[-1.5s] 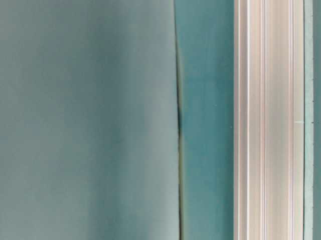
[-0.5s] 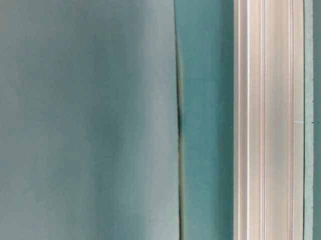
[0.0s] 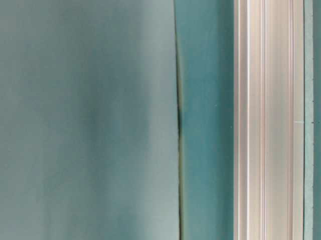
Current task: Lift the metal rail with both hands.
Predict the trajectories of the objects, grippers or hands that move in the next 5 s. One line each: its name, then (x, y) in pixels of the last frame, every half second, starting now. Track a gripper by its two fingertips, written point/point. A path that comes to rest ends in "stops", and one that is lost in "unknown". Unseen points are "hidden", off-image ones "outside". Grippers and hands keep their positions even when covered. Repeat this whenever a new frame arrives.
silver metal rail: (269, 121) (269, 121) (269, 121) (269, 121) (269, 121) (269, 121) (269, 121) (269, 121) (260, 122) (240, 124) (219, 125)
left gripper: outside outside outside (181, 229)/(199, 239) (209, 229)/(236, 239) (232, 228)/(267, 239) (247, 228)/(287, 239) (256, 232)/(291, 239) (252, 235)/(280, 239) (229, 237)/(255, 239) (207, 239)/(230, 239)
right gripper: outside outside outside (202, 12)/(225, 0) (223, 16)/(254, 0) (244, 16)/(284, 0) (257, 17)/(299, 1) (263, 13)/(298, 1) (258, 13)/(287, 2) (240, 15)/(267, 2) (221, 16)/(247, 3)

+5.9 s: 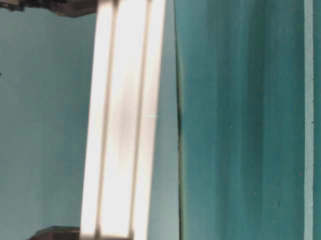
silver metal rail: (123, 116) (52, 116) (8, 123) hidden hidden hidden hidden (43, 124) (105, 125) (163, 123) (212, 121)
left gripper: (118, 233)/(133, 239) outside outside outside outside outside outside (58, 237)/(73, 239) (115, 235)/(133, 239) (167, 230)/(188, 238) (210, 225)/(233, 235)
right gripper: (131, 6)/(148, 0) (65, 2)/(79, 0) outside outside outside outside outside (41, 8)/(53, 1) (100, 13)/(116, 4) (157, 14)/(177, 4) (208, 15)/(231, 4)

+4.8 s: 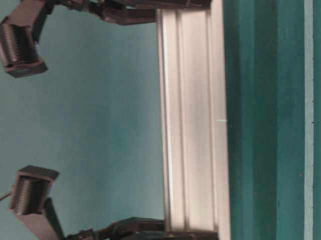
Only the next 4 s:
silver metal rail: (194, 121) (223, 121) (245, 121) (259, 122) (268, 122) stops
left gripper: (196, 226)/(218, 236) (222, 225)/(246, 235) (241, 227)/(268, 237) (254, 229)/(282, 239) (263, 231)/(291, 239) (264, 230)/(292, 239) (264, 230)/(293, 239) (264, 230)/(293, 239) (247, 218)/(289, 237)
right gripper: (189, 14)/(211, 4) (219, 15)/(244, 4) (241, 17)/(268, 5) (255, 19)/(283, 6) (263, 20)/(292, 7) (264, 20)/(293, 6) (264, 19)/(294, 6) (264, 19)/(294, 7) (263, 21)/(314, 2)

